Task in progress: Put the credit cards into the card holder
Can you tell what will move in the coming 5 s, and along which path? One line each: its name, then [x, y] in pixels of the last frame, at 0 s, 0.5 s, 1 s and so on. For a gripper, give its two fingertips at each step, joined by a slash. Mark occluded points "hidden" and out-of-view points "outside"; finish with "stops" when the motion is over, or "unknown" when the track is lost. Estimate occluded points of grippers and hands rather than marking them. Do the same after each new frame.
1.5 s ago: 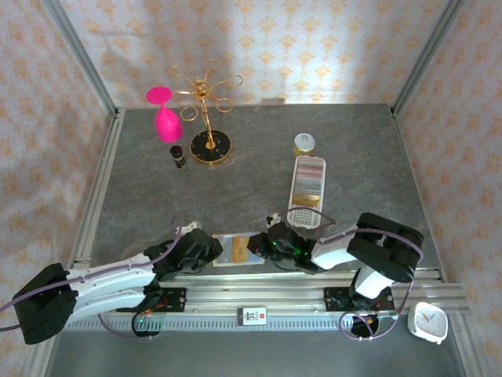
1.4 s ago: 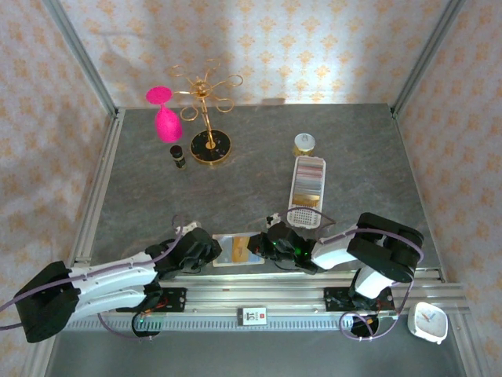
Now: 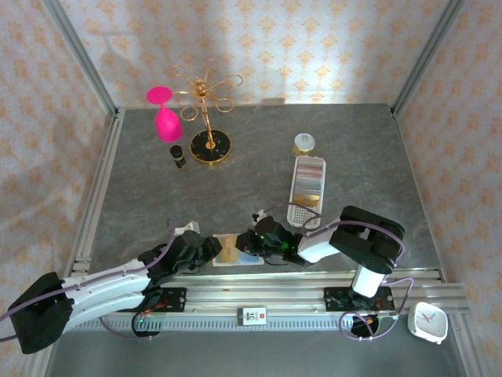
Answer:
beige card holder with clear sleeves: [238, 249] [239, 248] [243, 246] [247, 245] stops
robot's left gripper: [215, 250]/[221, 245] [217, 248]/[221, 245] [221, 247]/[222, 246] [225, 246]/[226, 245] [225, 247]/[227, 246] [226, 247]/[227, 246] [225, 247]/[227, 246] [224, 248]/[227, 246] [223, 248]/[227, 245] [217, 250]/[222, 244] [216, 250]/[225, 242]
robot's right gripper: [235, 243]/[235, 243] [232, 242]/[232, 242] [238, 240]/[241, 241] [247, 240]/[255, 243] [251, 242]/[259, 245] [247, 243]/[252, 245] [247, 242]/[250, 243] [253, 243]/[253, 243] [248, 244]/[250, 244] [226, 238]/[232, 241] [252, 199]/[259, 198]

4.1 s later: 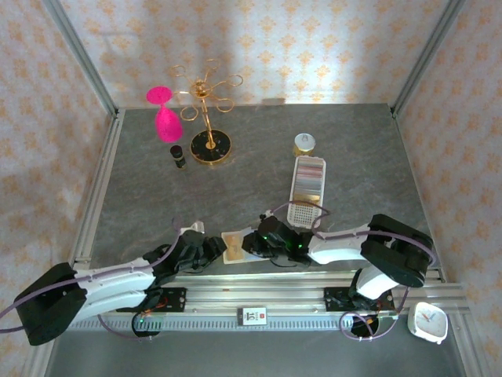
robot's left gripper: [222, 249]/[226, 245] [217, 250]/[222, 244] [217, 249]/[226, 241] [211, 246]/[226, 236] [207, 237]/[222, 227] [207, 237]/[221, 227] [207, 238]/[220, 228] [209, 238]/[222, 229] [209, 239]/[222, 230] [209, 240]/[222, 231] [209, 238]/[228, 228]
robot's right gripper: [243, 243]/[246, 245] [226, 238]/[233, 240] [255, 194]/[262, 190] [298, 198]/[308, 175] [305, 202]/[308, 178] [302, 198]/[303, 175] [302, 197]/[302, 181] [303, 193]/[303, 186] [304, 190]/[304, 187] [305, 193]/[305, 193] [305, 197]/[305, 197]

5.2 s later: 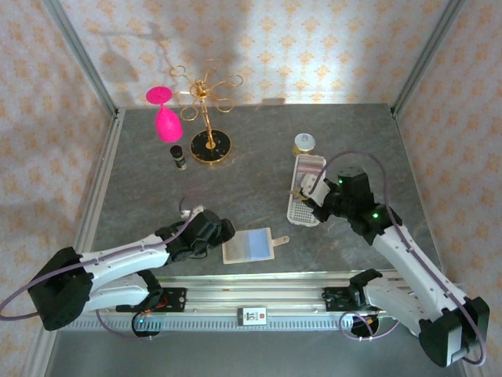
gold credit card: [300, 197] [293, 200] [284, 217] [272, 232] [258, 237] [249, 239] [249, 240] [249, 242] [251, 239] stops
robot's left gripper: [208, 240]/[229, 229] [216, 244]/[240, 236] [218, 246]/[237, 240] [219, 246]/[233, 242] [220, 246]/[229, 244] stops
robot's right gripper: [303, 195]/[303, 195] [297, 187]/[297, 187] [289, 215]/[289, 215] [277, 227]/[277, 227] [260, 234]/[260, 234] [254, 234]/[254, 234] [255, 236]/[255, 236] [254, 237]/[254, 237] [255, 236]/[255, 236] stops

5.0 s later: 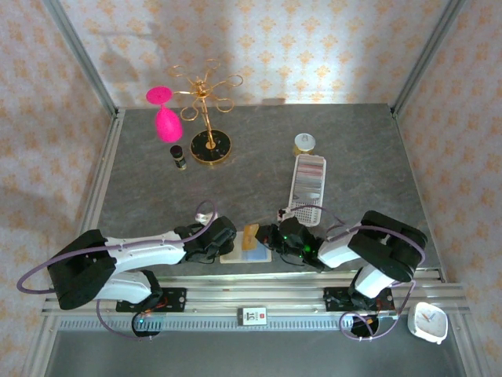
gold credit card: [250, 237] [249, 240] [249, 242] [249, 243] [247, 244] [249, 244] [248, 243] [247, 243] [244, 244] [241, 244] [236, 244]
robot's right gripper: [255, 232]/[255, 233] [253, 235]/[253, 235] [253, 237]/[253, 237] [254, 238]/[254, 238] [253, 239]/[253, 239] [254, 239]/[254, 239] [252, 238]/[252, 238] [252, 238]/[252, 238] [251, 239]/[252, 239] [247, 239]/[247, 239] [241, 239]/[241, 239]

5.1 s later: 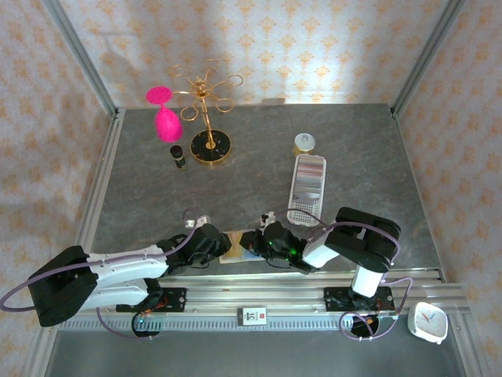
robot's left gripper: [221, 246]/[229, 242] [221, 245]/[228, 242] [221, 246]/[228, 243] [221, 246]/[228, 243] [221, 246]/[228, 243] [221, 246]/[227, 243] [221, 246]/[227, 243] [219, 247]/[226, 243] [209, 251]/[216, 245] [211, 249]/[222, 241] [209, 242]/[220, 232]
robot's right gripper: [239, 239]/[239, 239] [237, 237]/[243, 240] [254, 236]/[263, 240] [253, 239]/[262, 242] [249, 240]/[260, 243] [245, 240]/[256, 244] [237, 238]/[247, 242] [228, 234]/[237, 239] [240, 207]/[250, 212] [287, 172]/[308, 159] [301, 165]/[320, 154]

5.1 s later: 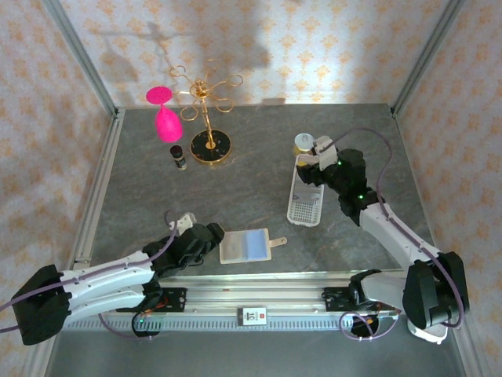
silver credit card: [307, 197] [307, 197] [307, 197] hidden hidden hidden hidden hidden hidden [303, 188] [294, 190]
robot's left gripper: [208, 239]/[220, 230] [209, 231]/[221, 221] [212, 234]/[227, 223] [209, 239]/[224, 228] [207, 241]/[221, 229] [207, 242]/[219, 230] [207, 242]/[218, 230] [208, 243]/[219, 231] [209, 242]/[221, 230] [211, 239]/[228, 226] [210, 245]/[229, 237]
robot's right gripper: [301, 162]/[320, 152] [297, 159]/[314, 144] [304, 184]/[312, 162] [301, 196]/[304, 171] [301, 196]/[303, 173] [302, 194]/[303, 178] [303, 191]/[303, 182] [304, 188]/[304, 184] [305, 187]/[305, 187] [304, 187]/[304, 187] [298, 183]/[298, 183]

